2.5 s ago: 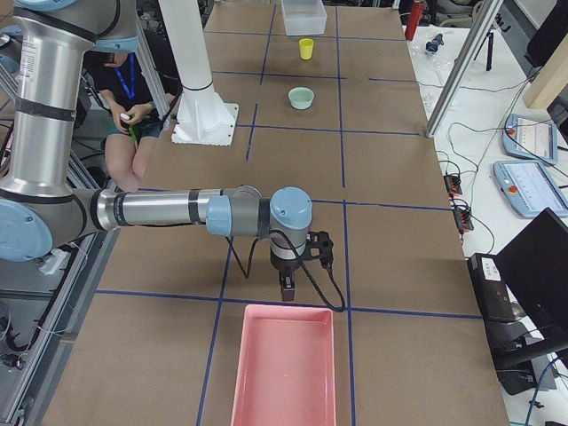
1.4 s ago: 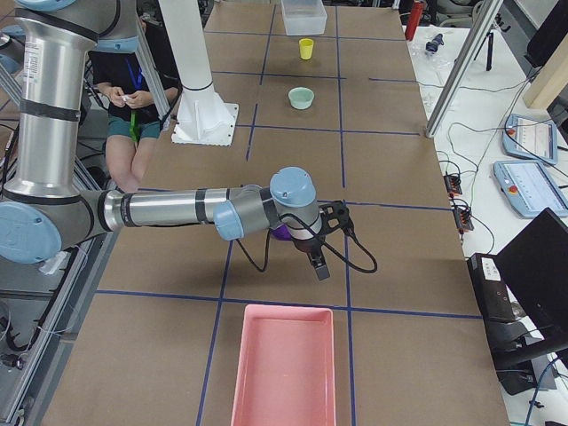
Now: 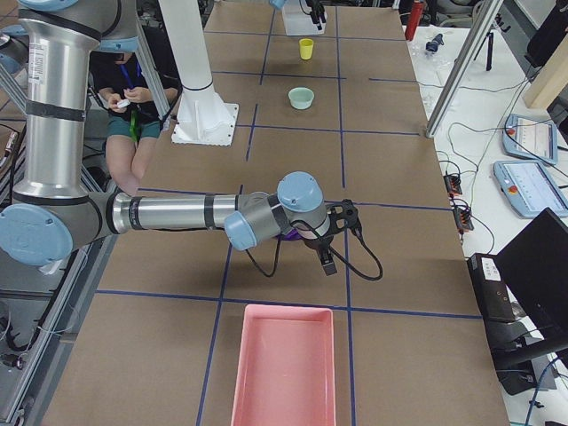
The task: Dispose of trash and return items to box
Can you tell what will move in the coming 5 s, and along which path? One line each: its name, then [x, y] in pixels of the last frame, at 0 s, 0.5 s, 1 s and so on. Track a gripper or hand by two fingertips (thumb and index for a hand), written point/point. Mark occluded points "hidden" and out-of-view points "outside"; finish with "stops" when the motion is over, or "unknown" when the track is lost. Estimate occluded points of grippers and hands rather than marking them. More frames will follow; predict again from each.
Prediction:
yellow cup: [306, 49] [306, 49] [306, 49] [303, 43] [303, 31] [309, 14] [311, 4] [303, 9] [298, 14] stops
hand on the left: [121, 101]/[123, 109] [121, 102]/[123, 111] [123, 106]/[121, 113] [116, 98]/[114, 102] [107, 80]/[105, 81] [103, 67]/[99, 65] [106, 67]/[100, 65] [125, 101]/[121, 106] [133, 132]/[130, 142] [125, 167]/[122, 175] [126, 181]/[122, 188]
hand on the right: [126, 92]/[125, 99] [124, 100]/[123, 106] [126, 107]/[126, 112] [131, 111]/[130, 116] [136, 113]/[135, 118] [141, 116]/[140, 121] [145, 118]/[143, 122] outside outside outside outside
robot's left gripper: [323, 28]/[319, 34] [311, 38]/[308, 43] [307, 43]/[306, 45] [305, 43]/[304, 43] [307, 20]/[306, 20] outside outside [305, 9]/[305, 9] [300, 14]/[299, 14] [309, 10]/[302, 15] [333, 3]/[323, 10]
robot's right gripper: [323, 241]/[332, 270] [321, 243]/[330, 271] [320, 244]/[329, 272] [319, 244]/[328, 273] [319, 244]/[328, 273] [319, 244]/[328, 273] [319, 244]/[328, 273] [319, 244]/[328, 273] [319, 244]/[328, 273] [322, 229]/[333, 256] [316, 210]/[327, 234]

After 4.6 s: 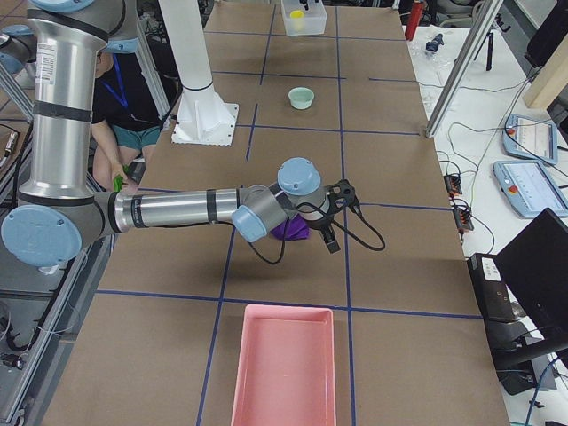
purple cloth: [288, 221] [288, 221] [288, 221] [288, 221] [294, 234] [302, 252] [309, 269] [304, 299] [295, 333] [288, 358] [288, 358]
hand on the left: [124, 178]/[121, 185] [127, 182]/[123, 189] outside outside outside outside [122, 170]/[118, 178] [119, 165]/[115, 173] [116, 159]/[112, 166] stops
hand on the right: outside outside outside outside outside outside [146, 139]/[148, 146] [136, 141]/[139, 149] [122, 143]/[126, 151] [113, 145]/[118, 155] [115, 147]/[122, 158]
robot's left gripper: [316, 7]/[307, 14] [338, 1]/[328, 9] outside/[333, 6] outside/[334, 6] outside/[333, 6] outside/[333, 6] outside/[334, 5] outside/[334, 5] outside/[336, 4] [345, 9]/[340, 15] [329, 43]/[329, 47]
robot's right gripper: [323, 222]/[335, 248] [310, 209]/[320, 232] [295, 209]/[301, 228] [286, 207]/[292, 221] [294, 216]/[295, 217] [306, 212]/[307, 214] [313, 244]/[315, 246] [314, 311]/[316, 313] [290, 322]/[300, 335] [301, 278]/[313, 311] [311, 255]/[320, 286]

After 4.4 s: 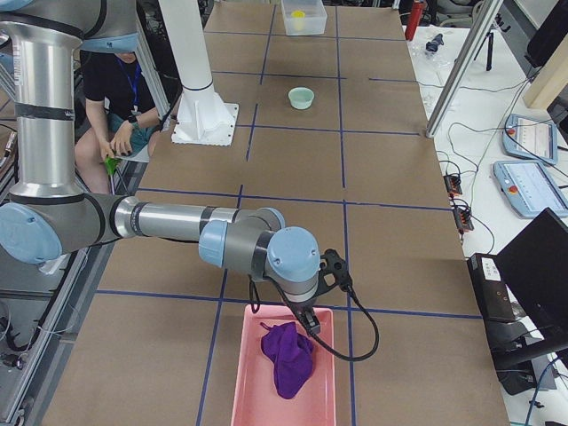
light green bowl: [301, 98] [301, 98] [301, 98] [301, 96] [302, 90] [304, 82] [313, 48] [322, 14] [317, 2] [305, 1] [298, 4]
hand on the left: [114, 154]/[109, 161] [113, 155]/[111, 164] [113, 156]/[113, 166] [114, 156]/[116, 167] [121, 150]/[122, 160] [127, 146]/[127, 154] stops
hand on the right: [112, 145]/[117, 154] [114, 146]/[121, 157] [117, 148]/[124, 161] [120, 149]/[127, 163] [123, 147]/[130, 163] [125, 145]/[131, 163] stops
robot's left gripper: [347, 3]/[340, 10] [334, 31]/[333, 36] [315, 66]/[316, 71] [300, 86]/[302, 91] [297, 94]/[298, 96] [304, 80]/[304, 80] [325, 40]/[325, 40] [330, 4]/[329, 5] outside outside outside
robot's right gripper: [296, 291]/[310, 323] [310, 258]/[318, 290] [311, 253]/[321, 284] [310, 254]/[320, 285] stops

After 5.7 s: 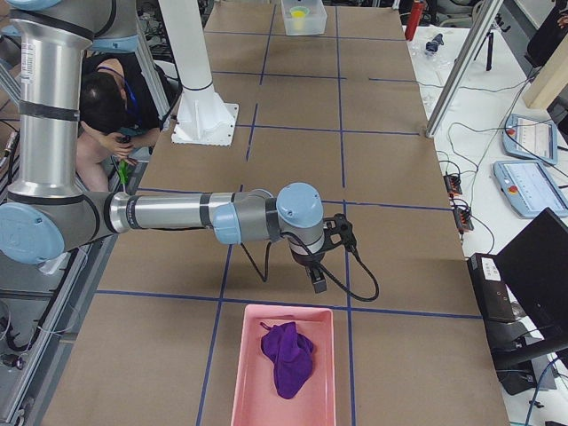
robot's left gripper: [303, 1]/[300, 4] outside outside outside/[305, 1] stops
robot's right gripper: [308, 256]/[319, 286] [309, 255]/[319, 285] [310, 254]/[318, 285] [305, 256]/[312, 287] [292, 258]/[298, 289] [290, 259]/[295, 289] [291, 265]/[295, 296] [282, 272]/[285, 303] [282, 265]/[284, 296] stops

